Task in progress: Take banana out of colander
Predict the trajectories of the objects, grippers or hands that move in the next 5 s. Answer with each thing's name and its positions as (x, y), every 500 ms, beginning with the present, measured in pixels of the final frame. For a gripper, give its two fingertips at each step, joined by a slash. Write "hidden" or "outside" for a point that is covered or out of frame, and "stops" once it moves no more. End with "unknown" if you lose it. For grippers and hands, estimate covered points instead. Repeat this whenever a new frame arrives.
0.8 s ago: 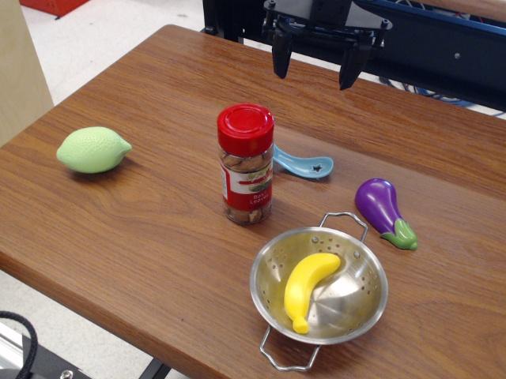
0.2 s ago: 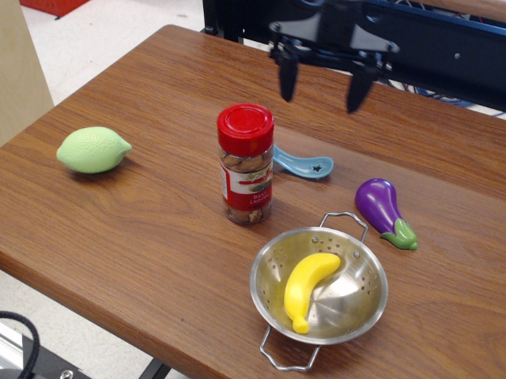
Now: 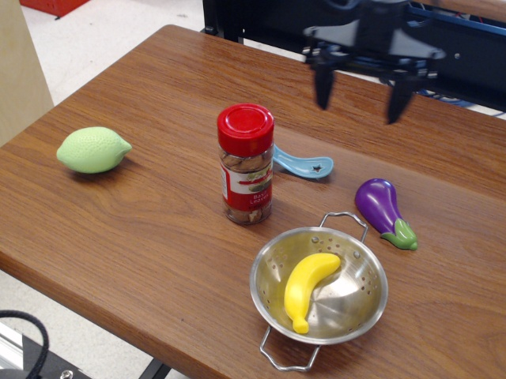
yellow toy banana: (308, 287) (308, 287) (308, 287) (308, 287) (308, 287) (308, 287) (311, 275) (325, 240) (361, 150) (353, 114) (313, 110)
black robot gripper: (323, 109)/(391, 123) (290, 183)/(365, 214) (265, 242)/(342, 282) (260, 268)/(334, 308) (271, 276)/(344, 313) (270, 288)/(342, 323) (280, 282)/(336, 306) (302, 252)/(341, 264) (338, 167)/(376, 172) (333, 132)/(366, 134) (296, 126)/(323, 126)

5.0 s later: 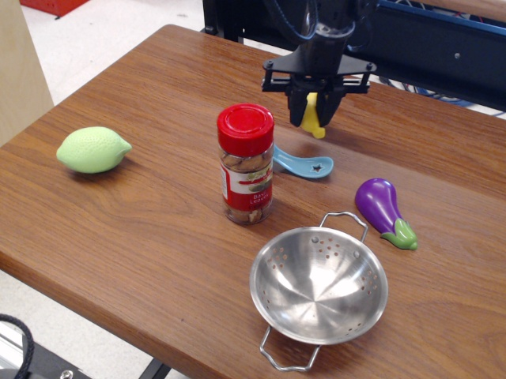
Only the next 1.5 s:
yellow toy banana: (313, 110) (303, 123) (291, 125) (292, 124)
black robot gripper: (296, 126)/(323, 126) (287, 129)/(327, 129) (277, 137)/(332, 137) (281, 105)/(342, 103)

